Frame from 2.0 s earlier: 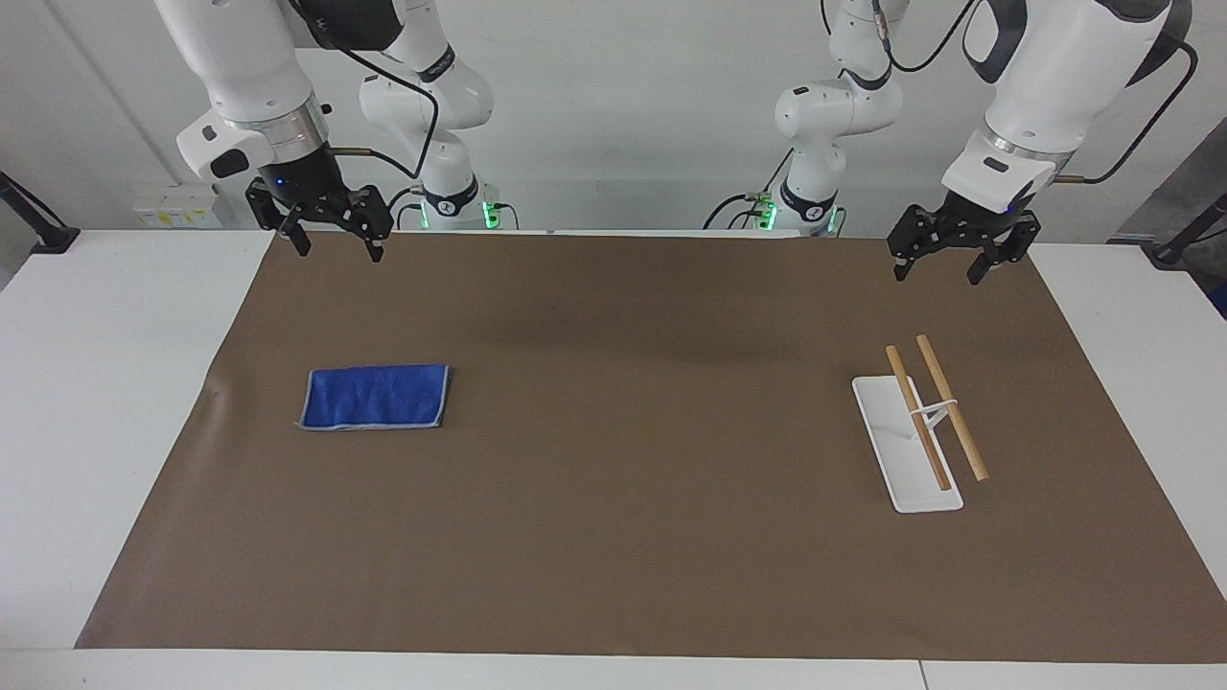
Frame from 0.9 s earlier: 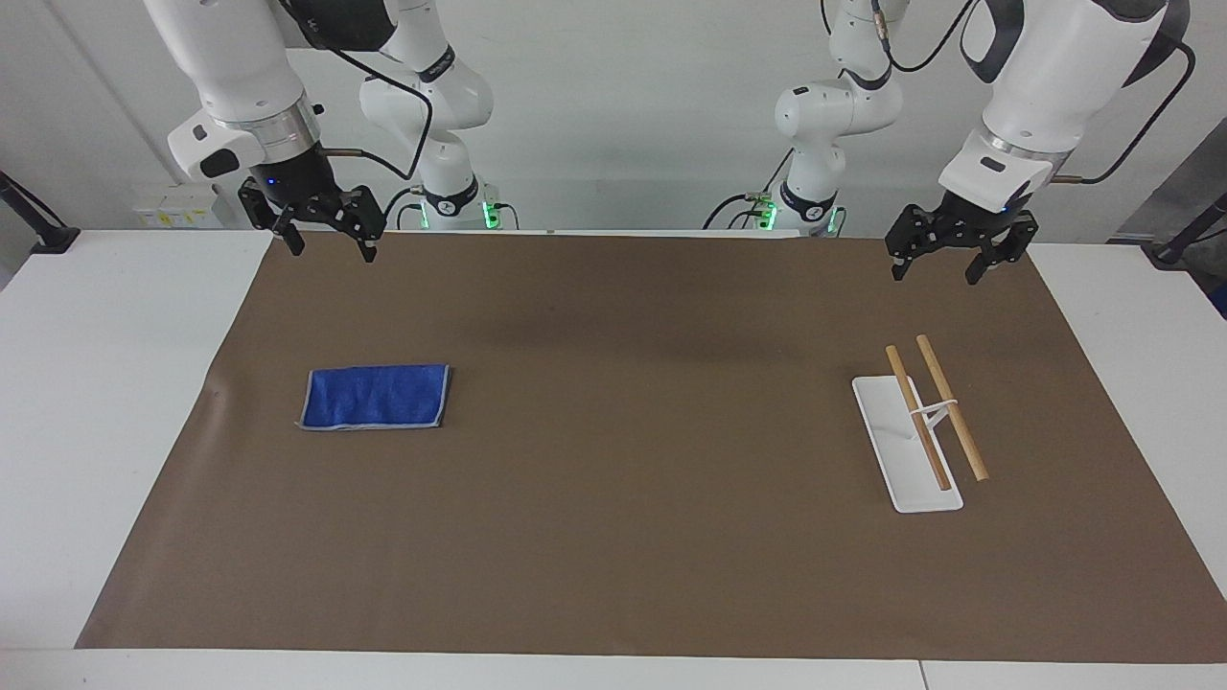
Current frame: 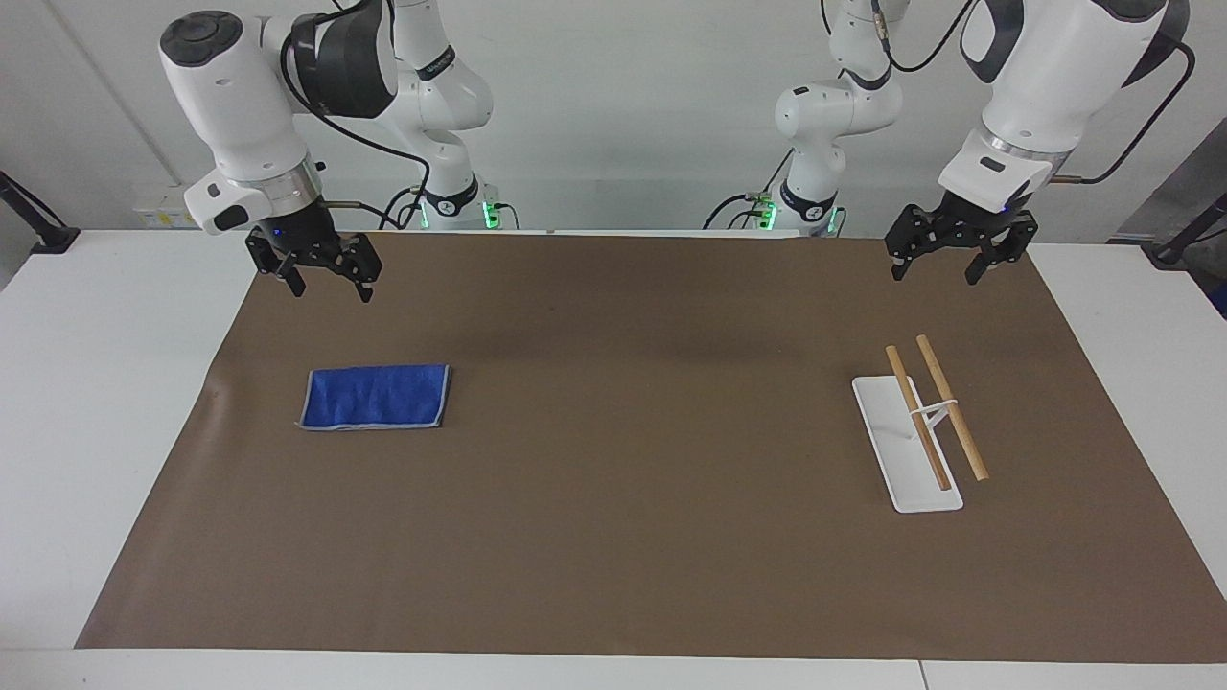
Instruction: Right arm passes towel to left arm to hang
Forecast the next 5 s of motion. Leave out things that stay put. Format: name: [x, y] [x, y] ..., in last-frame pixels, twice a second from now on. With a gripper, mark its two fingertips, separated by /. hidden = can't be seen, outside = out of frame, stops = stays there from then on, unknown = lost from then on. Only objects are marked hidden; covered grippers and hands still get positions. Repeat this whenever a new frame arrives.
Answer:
blue towel: [376, 397] [376, 397] [376, 397] [376, 397] [376, 399] [374, 400] [400, 374] [444, 334] [521, 312] [555, 305] [564, 303]
robot's left gripper: [901, 275]/[969, 278] [901, 275]/[968, 278] [900, 275]/[968, 278] [900, 275]/[968, 278] [900, 275]/[968, 278] [900, 275]/[968, 278] [900, 275]/[968, 278] [886, 274]/[953, 276] [858, 278]/[920, 272] [838, 277]/[893, 264] [782, 276]/[822, 267]
robot's right gripper: [301, 291]/[364, 296] [327, 346]/[384, 351] [332, 398]/[385, 400] [348, 404]/[398, 405] [358, 404]/[394, 404] [373, 404]/[376, 404] [387, 354]/[389, 354] [455, 324]/[457, 323] [503, 310]/[506, 309] [539, 304]/[542, 302] [545, 302]/[547, 301]

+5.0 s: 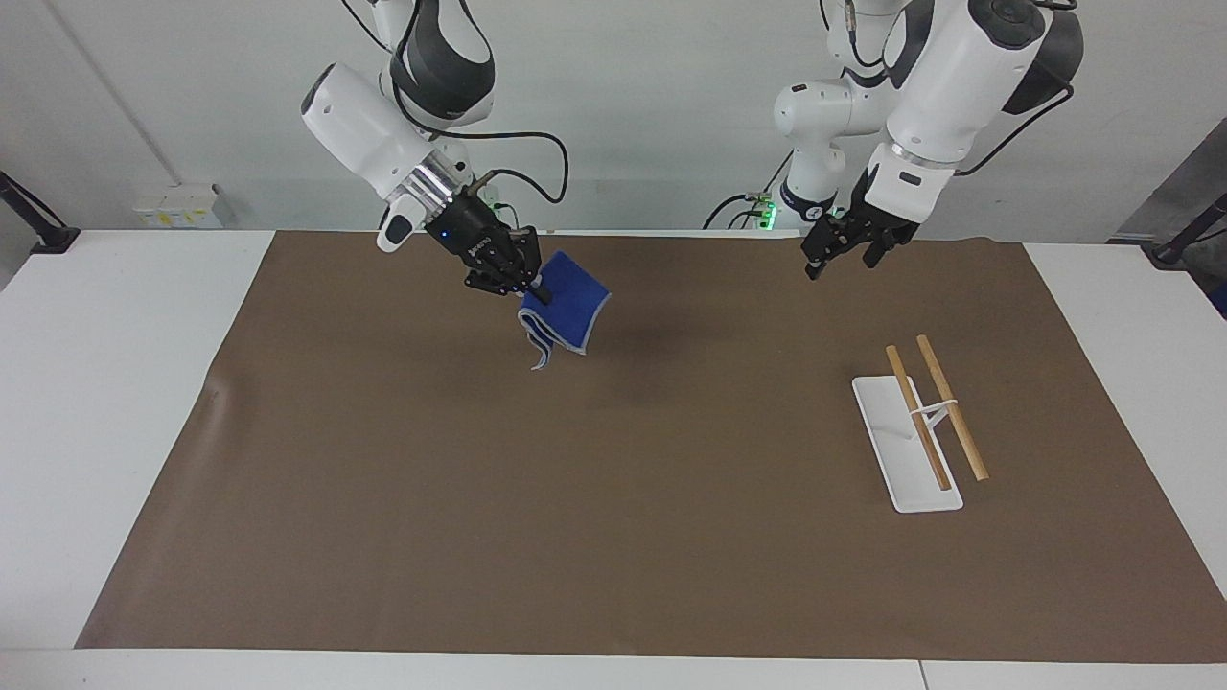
blue towel: [564, 303] [567, 301] [573, 301] [583, 301] [583, 301] [581, 301] [581, 301] [581, 301] [579, 301] [579, 301] [594, 326]
robot's left gripper: [783, 276]/[823, 266] [748, 280]/[767, 270] [668, 271]/[676, 259] [625, 259]/[631, 244] [613, 259]/[613, 245] [615, 293]/[609, 278] [611, 290]/[602, 275] [607, 297]/[602, 287] [605, 297]/[604, 295] [607, 298]/[607, 297] [615, 304]/[615, 303]
robot's right gripper: [545, 302]/[547, 301] [548, 302]/[550, 301] [558, 301]/[560, 299] [564, 302]/[566, 301] [564, 302]/[566, 300] [564, 302]/[566, 300] [564, 302]/[566, 300] [564, 302]/[566, 300] [563, 302]/[566, 300] [563, 302]/[565, 300] [523, 317]/[548, 303]

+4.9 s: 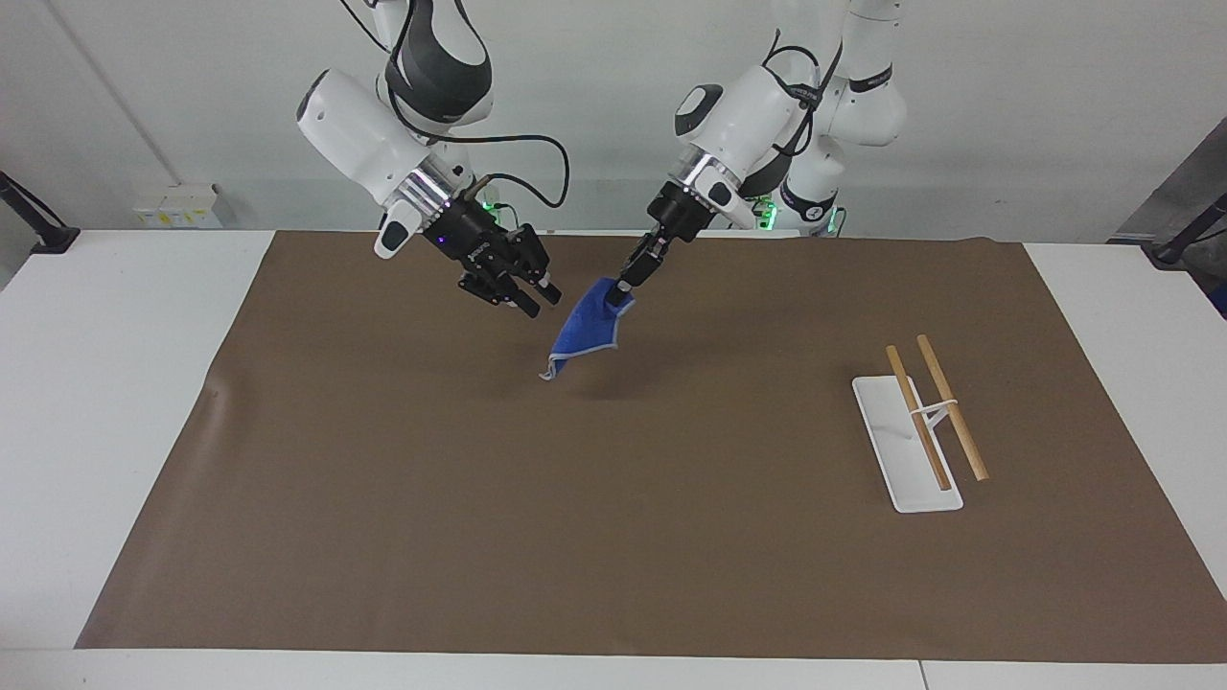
blue towel: [589, 322] [618, 347] [714, 392] [822, 424] [903, 432] [940, 426] [950, 426] [955, 424] [950, 425] [940, 422] [932, 420]
robot's left gripper: [612, 302]/[612, 302] [639, 321]/[639, 321] [736, 375]/[736, 374] [851, 407]/[851, 407] [944, 415]/[944, 414] [1002, 410]/[1001, 410] [1017, 411]/[1016, 410] [1028, 406]/[1027, 405] [1014, 402]/[1014, 402] [995, 391]/[994, 390] [980, 386]/[980, 386]
robot's right gripper: [539, 312]/[557, 301] [458, 316]/[509, 295] [384, 262]/[448, 258] [335, 243]/[403, 248] [305, 254]/[372, 263] stops

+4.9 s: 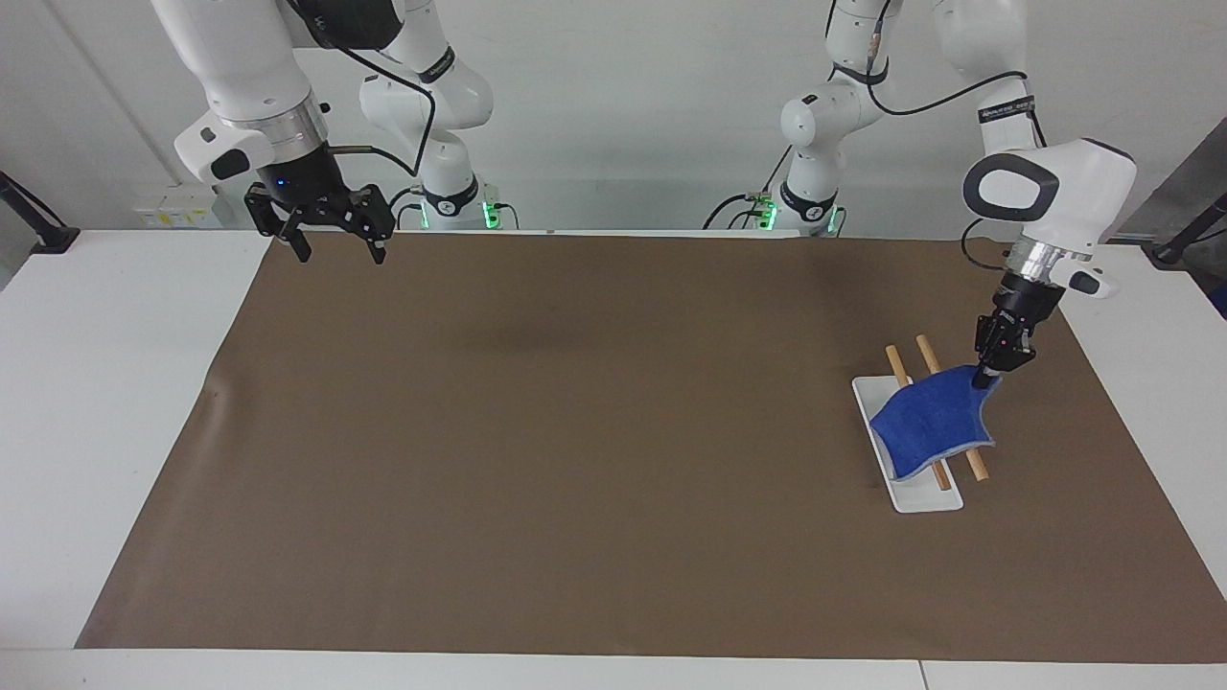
robot's left gripper: [982, 386]/[981, 385] [966, 391]/[966, 391] [964, 393]/[964, 392] [963, 393]/[963, 392] [968, 397]/[960, 386] [975, 395]/[968, 384] [968, 389]/[969, 379] [992, 376]/[1003, 366] [1001, 364]/[1019, 356] [959, 349]/[982, 344] [902, 321]/[928, 318]

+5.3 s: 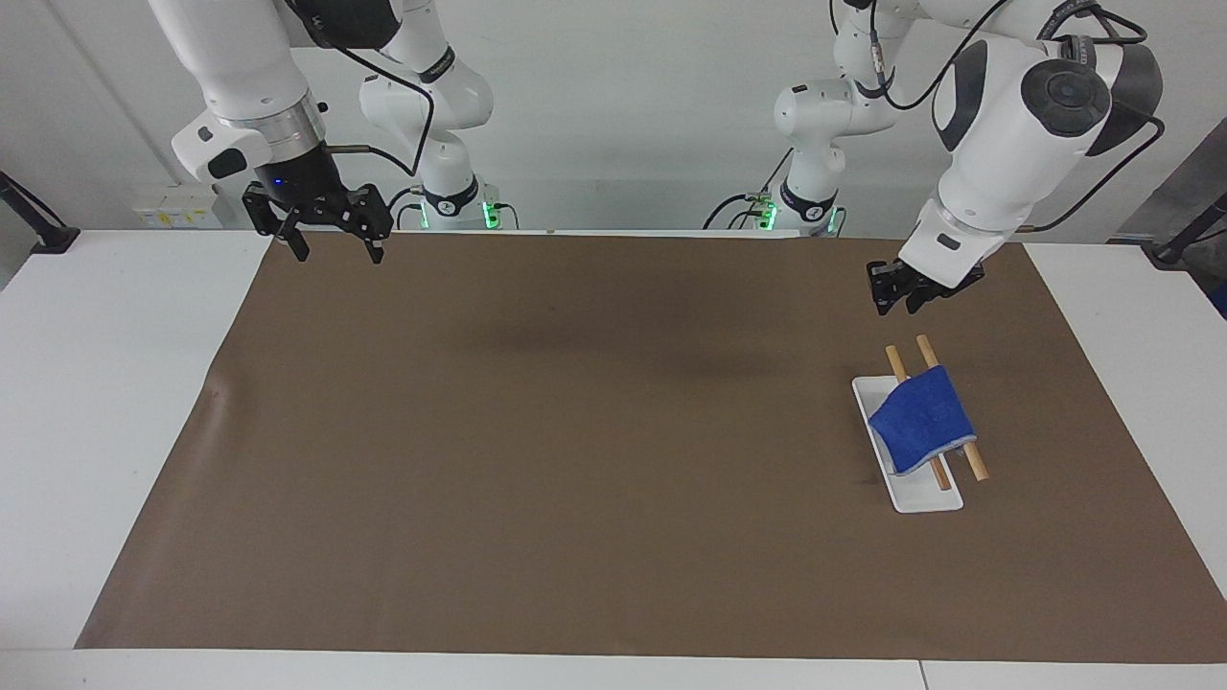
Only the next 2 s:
robot's left gripper: [883, 309]/[911, 307] [902, 307]/[930, 304] [907, 305]/[935, 302] [914, 302]/[973, 294] [919, 313]/[985, 305]

